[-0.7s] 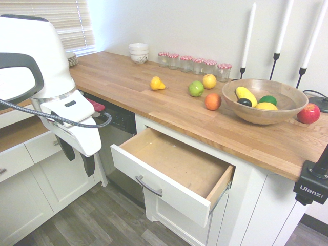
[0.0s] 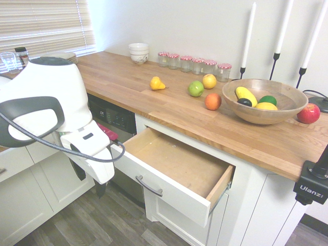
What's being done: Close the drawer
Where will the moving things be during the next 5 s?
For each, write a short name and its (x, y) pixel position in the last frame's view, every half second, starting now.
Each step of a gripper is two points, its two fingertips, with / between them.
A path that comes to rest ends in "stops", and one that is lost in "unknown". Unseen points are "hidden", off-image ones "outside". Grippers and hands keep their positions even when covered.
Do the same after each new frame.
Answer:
white wooden drawer: (171, 170) (171, 170) (171, 170) (171, 170) (171, 170) (171, 170) (171, 170) (175, 166) (179, 161) (185, 155) (190, 150)
gripper: (102, 194)/(85, 180) (121, 218)/(104, 204) (136, 221)/(120, 208) (141, 214)/(125, 202) (137, 210)/(128, 203) (135, 208)/(133, 206) (140, 202)/(140, 202) (147, 194)/(147, 194) (153, 184)/(153, 184) (162, 180)/(162, 180) (167, 172)/(167, 172)

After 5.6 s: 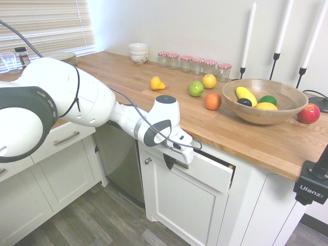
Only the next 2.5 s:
gripper: (171, 168)/(171, 168) (171, 168)/(171, 168) (166, 177)/(166, 177) (145, 185)/(145, 185) (136, 189)/(133, 187) (148, 196)/(134, 187)

